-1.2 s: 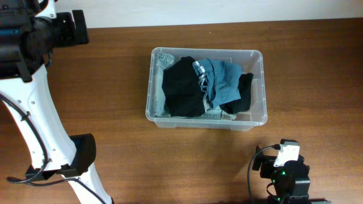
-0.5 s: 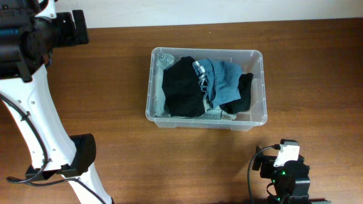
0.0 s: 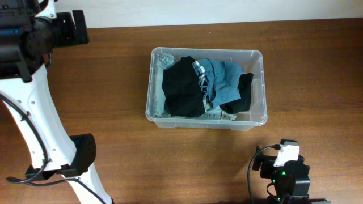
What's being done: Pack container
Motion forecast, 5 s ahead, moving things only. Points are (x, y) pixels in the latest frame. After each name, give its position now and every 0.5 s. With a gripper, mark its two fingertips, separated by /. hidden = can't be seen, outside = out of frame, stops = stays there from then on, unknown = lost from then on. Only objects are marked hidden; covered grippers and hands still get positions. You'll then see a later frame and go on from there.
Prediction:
robot's left gripper: (43, 28)/(83, 24) (43, 28)/(83, 24) (43, 28)/(83, 24) (43, 28)/(83, 24) (66, 22)/(106, 26) (71, 7)/(111, 11) (95, 56)/(131, 63) (105, 109)/(137, 117) (108, 132)/(138, 139) stops

